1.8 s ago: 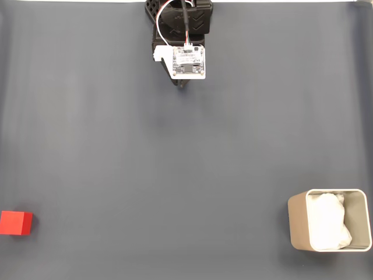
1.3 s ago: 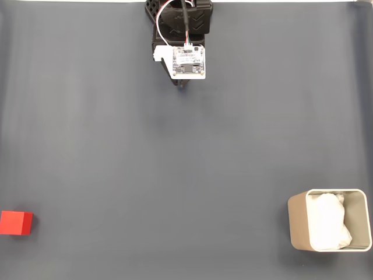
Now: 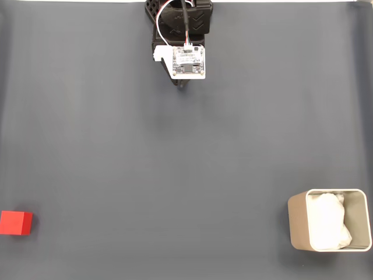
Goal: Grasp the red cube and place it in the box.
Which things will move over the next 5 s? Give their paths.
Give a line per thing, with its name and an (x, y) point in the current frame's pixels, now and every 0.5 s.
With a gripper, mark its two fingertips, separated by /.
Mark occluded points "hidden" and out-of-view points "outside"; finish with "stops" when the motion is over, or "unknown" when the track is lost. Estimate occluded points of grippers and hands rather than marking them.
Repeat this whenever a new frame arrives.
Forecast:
robot gripper: (176, 85)/(181, 87) (176, 94)/(182, 96) (177, 107)/(183, 108) (177, 121)/(184, 122) (137, 137)/(144, 140) (72, 154)/(79, 159) (34, 174)/(40, 180) (16, 194)/(31, 209) (2, 200)/(37, 230) (0, 206)/(48, 237) (0, 210)/(51, 243)

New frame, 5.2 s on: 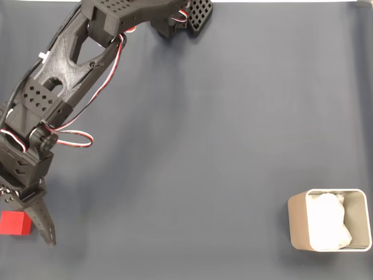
red cube: (16, 223) (16, 223) (16, 223) (18, 226) (23, 232) (27, 236) (29, 239) (29, 239) (31, 239) (34, 239) (40, 235)
robot gripper: (0, 212)/(52, 246) (1, 215)/(55, 247) (3, 216)/(59, 247) (6, 220)/(65, 249) (10, 226)/(70, 255) (13, 231)/(74, 260) (15, 233)/(77, 263) (16, 233)/(80, 262) (19, 233)/(84, 257) (23, 235)/(81, 261) (28, 232)/(76, 254)

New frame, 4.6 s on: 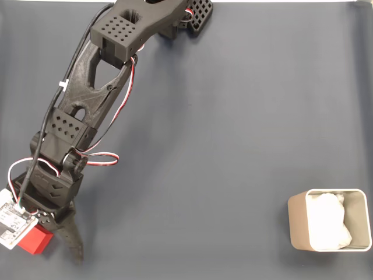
red cube: (35, 239) (42, 235) (48, 230) (98, 220) (206, 209) (285, 209) (339, 214) (349, 211) (347, 213) (346, 215) (347, 217)
robot gripper: (23, 235)/(80, 262) (30, 231)/(75, 252) (36, 228)/(71, 243) (83, 222)/(117, 230) (188, 216)/(224, 211) (267, 219)/(300, 205) (321, 227)/(352, 207) (331, 224)/(360, 203) (328, 225)/(358, 204) (328, 227)/(357, 206) (328, 229)/(357, 208)

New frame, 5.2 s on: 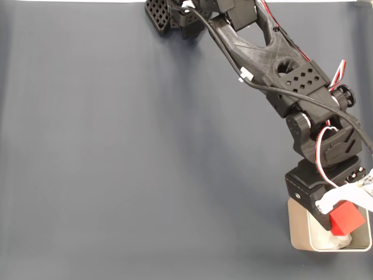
red cube: (347, 218) (331, 216) (326, 215) stops
robot gripper: (328, 230)/(357, 209) (329, 231)/(366, 199) (330, 233)/(369, 195) (329, 234)/(369, 197) (330, 235)/(367, 206) (309, 239)/(323, 230) (232, 206)/(242, 204) (190, 161)/(198, 162) (180, 129)/(187, 130) (177, 98)/(183, 100) (175, 85)/(181, 88)

